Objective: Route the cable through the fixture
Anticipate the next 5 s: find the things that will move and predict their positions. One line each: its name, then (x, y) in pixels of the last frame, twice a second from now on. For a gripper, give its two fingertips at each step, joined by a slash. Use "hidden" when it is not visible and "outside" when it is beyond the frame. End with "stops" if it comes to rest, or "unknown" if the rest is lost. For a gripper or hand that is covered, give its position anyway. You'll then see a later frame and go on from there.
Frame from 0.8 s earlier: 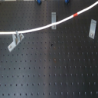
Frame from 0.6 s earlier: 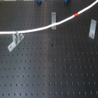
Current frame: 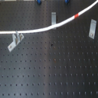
white cable with red band: (52, 27) (54, 29) (54, 29) (54, 28) (53, 29) (52, 30) (52, 29) (52, 28) (45, 28) (44, 22) (43, 16)
robot gripper: outside outside (95, 13)/(94, 11) (93, 14)/(92, 11) (94, 16)/(93, 14) (96, 19)/(95, 16) (94, 16)/(93, 14) (92, 8)/(91, 6) outside outside outside

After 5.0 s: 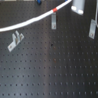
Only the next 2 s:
white cable with red band: (43, 16) (49, 19) (56, 25) (59, 27) (58, 27)
robot gripper: outside outside (96, 4)/(96, 2) (94, 5)/(93, 3) (88, 7)/(87, 4)

